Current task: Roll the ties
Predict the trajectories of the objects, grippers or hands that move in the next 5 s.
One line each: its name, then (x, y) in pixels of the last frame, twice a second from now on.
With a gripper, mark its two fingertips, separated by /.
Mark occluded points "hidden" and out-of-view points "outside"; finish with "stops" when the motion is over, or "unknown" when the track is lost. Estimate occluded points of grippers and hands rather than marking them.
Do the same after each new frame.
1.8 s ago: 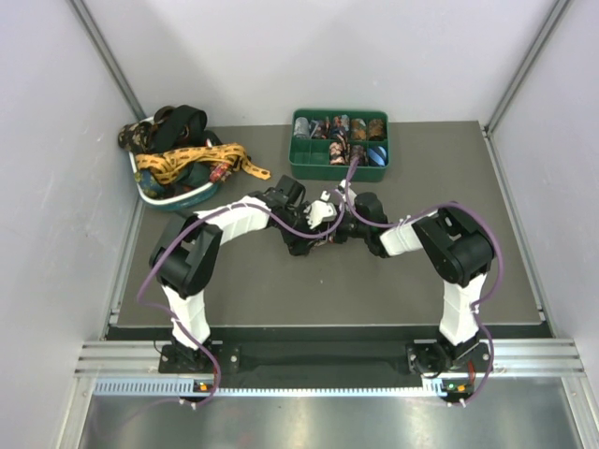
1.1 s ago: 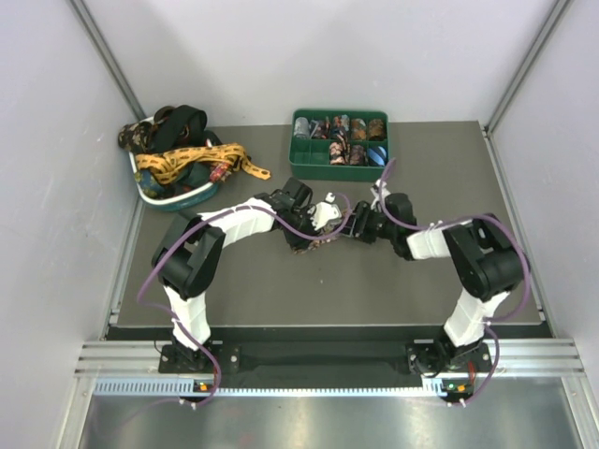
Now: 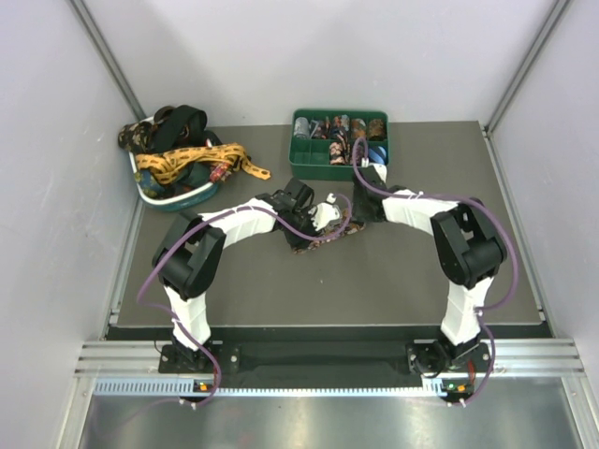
brown floral patterned tie: (328, 232) (328, 232) (352, 227) (359, 225) (367, 222) (368, 222) (365, 223) (361, 225) (356, 226) (351, 224) (346, 219)
robot's left gripper: (301, 238)/(305, 247) (301, 238)/(305, 247) (321, 233)/(326, 241) (333, 232)/(339, 240) (337, 230)/(342, 237) (336, 231)/(341, 239) (335, 231)/(341, 239) (335, 231)/(341, 239) (335, 231)/(341, 239) (328, 231)/(339, 246) (315, 224)/(333, 245)
robot's right gripper: (358, 217)/(370, 218) (365, 216)/(365, 216) (392, 216)/(392, 216) (407, 213)/(407, 213) (414, 209)/(415, 209) (412, 210)/(429, 215) (411, 205)/(420, 208) (361, 215)/(362, 215) (346, 223)/(346, 223) stops

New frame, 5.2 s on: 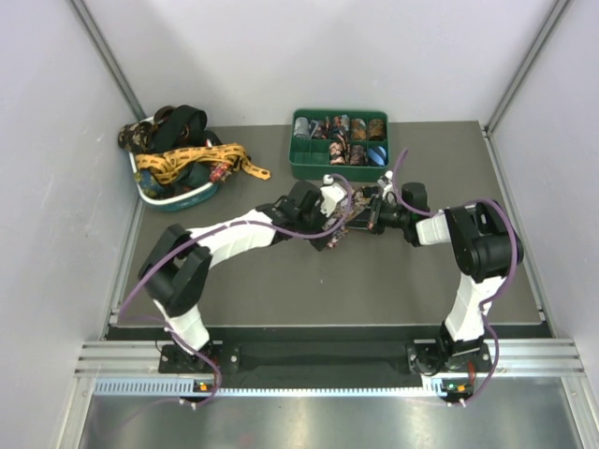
robot's left gripper: (307, 218)/(328, 239) (281, 187)/(312, 199) (296, 197)/(324, 213) (305, 185)/(334, 196) (324, 193)/(349, 209) (328, 210)/(348, 230) (325, 211)/(345, 233) (322, 216)/(341, 239) (327, 215)/(344, 236) (329, 220)/(340, 233) (327, 220)/(338, 232)
robot's right gripper: (344, 225)/(345, 225) (344, 226)/(344, 226) (343, 226)/(343, 226) (343, 225)/(343, 225) (342, 226)/(343, 226) (342, 225)/(343, 225) (342, 225)/(343, 225) (342, 224)/(343, 225) (342, 224)/(342, 225) (342, 223)/(344, 223) (367, 222)/(372, 225)

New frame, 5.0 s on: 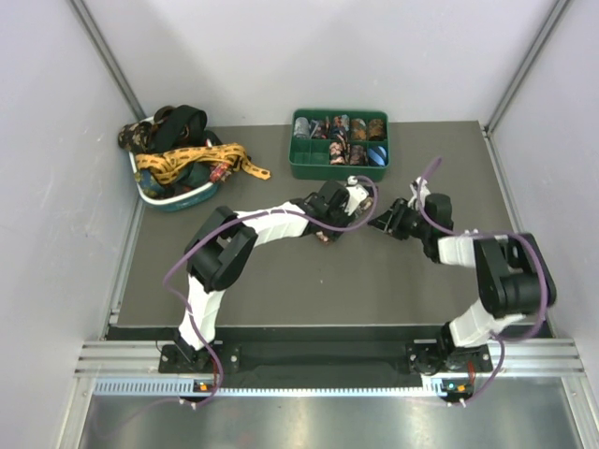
brown floral patterned tie: (343, 216) (340, 215) (338, 215) (337, 216) (337, 217) (336, 218) (336, 218) (335, 217) (333, 218) (323, 219) (318, 226)
robot's left gripper: (327, 220)/(338, 232) (324, 223)/(335, 234) (323, 227)/(334, 236) (322, 231)/(333, 239) (322, 232)/(333, 241) (320, 235)/(331, 244) (320, 235)/(331, 243) (319, 230)/(339, 245) (295, 195)/(323, 203) (262, 212)/(291, 210) (246, 214)/(273, 205)
robot's right gripper: (368, 222)/(374, 225) (350, 230)/(362, 227) (318, 266)/(331, 254) (298, 263)/(312, 242) (308, 250)/(315, 231) (317, 242)/(321, 227) (321, 236)/(323, 231) (320, 238)/(323, 233) (317, 245)/(320, 238) (309, 253)/(311, 245) (310, 253)/(312, 247)

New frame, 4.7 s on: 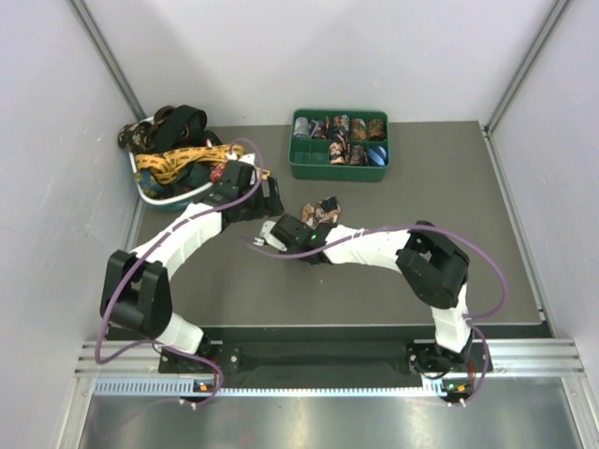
brown floral patterned tie: (320, 220) (317, 229) (317, 234) (319, 233) (320, 232) (321, 230) (320, 230) (318, 229) (317, 229) stops
robot's left gripper: (253, 214)/(282, 209) (248, 213)/(274, 203) (265, 234)/(288, 227) (280, 226)/(303, 223) (273, 230)/(298, 229) (278, 231)/(302, 236) (281, 238)/(301, 251) (299, 220)/(315, 241) (301, 221)/(316, 245) (304, 220)/(319, 243) (309, 226)/(318, 240)
robot's right gripper: (310, 252)/(312, 245) (309, 255)/(312, 249) (308, 247)/(312, 243) (311, 241)/(315, 240) (313, 238)/(316, 239) (320, 236)/(322, 238) (314, 234)/(316, 235) (308, 233)/(311, 233) stops

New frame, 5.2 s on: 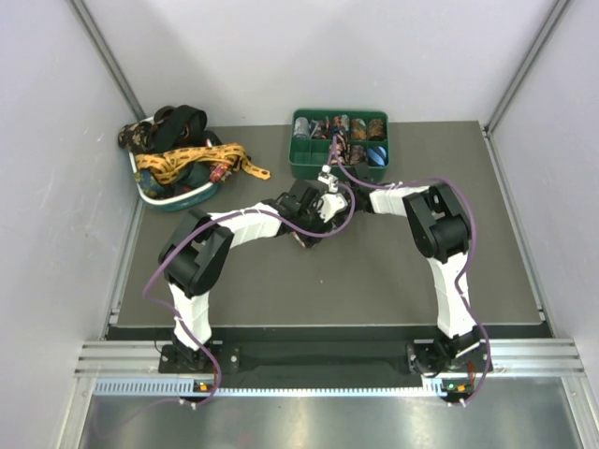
brown floral patterned tie: (313, 231) (313, 231) (313, 231) (313, 231) (314, 231) (314, 230) (313, 230) (312, 229) (311, 229) (319, 228) (339, 224)
robot's left gripper: (308, 225)/(318, 241) (305, 221)/(318, 241) (302, 225)/(314, 244) (302, 230)/(312, 245) (306, 229)/(314, 244) (304, 229)/(313, 243) (302, 229)/(312, 243) (302, 229)/(311, 242) (301, 230)/(310, 242) (307, 228)/(316, 241) (323, 224)/(330, 238)
robot's right gripper: (306, 232)/(310, 233) (307, 234)/(310, 234) (306, 234)/(310, 235) (304, 234)/(311, 235) (315, 228)/(324, 230) (330, 216)/(340, 220) (335, 212)/(347, 216) (328, 214)/(343, 213) (334, 211)/(336, 210) (352, 214)/(353, 214) (371, 216)/(376, 217)

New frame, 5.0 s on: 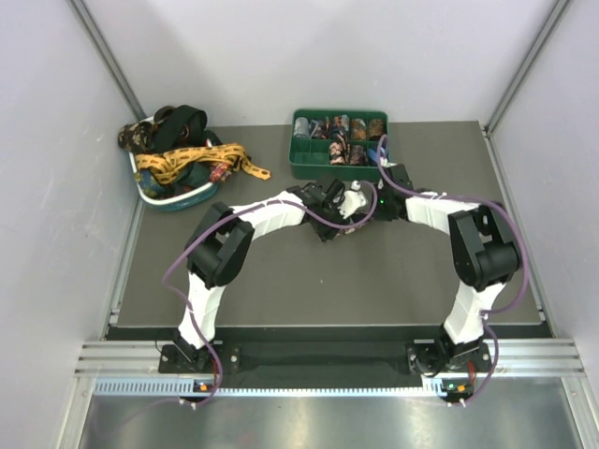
brown floral patterned tie: (339, 224) (334, 224) (333, 224) hidden hidden hidden (328, 223) (328, 222) (327, 221) (322, 224) (319, 237)
robot's left gripper: (323, 224)/(330, 238) (322, 225)/(330, 238) (321, 225)/(329, 239) (318, 228)/(326, 241) (316, 229)/(325, 241) (314, 229)/(324, 241) (313, 231)/(323, 243) (311, 231)/(324, 245) (316, 219)/(332, 239) (297, 164)/(326, 176) (269, 172)/(300, 175)
robot's right gripper: (371, 217)/(374, 217) (397, 228)/(415, 234) (347, 261)/(367, 254) (302, 267)/(313, 254) (299, 243)/(306, 227) (315, 240)/(320, 223) (318, 240)/(322, 226) (321, 238)/(323, 230) (321, 239)/(324, 231) (317, 245)/(321, 237) (319, 249)/(326, 242)

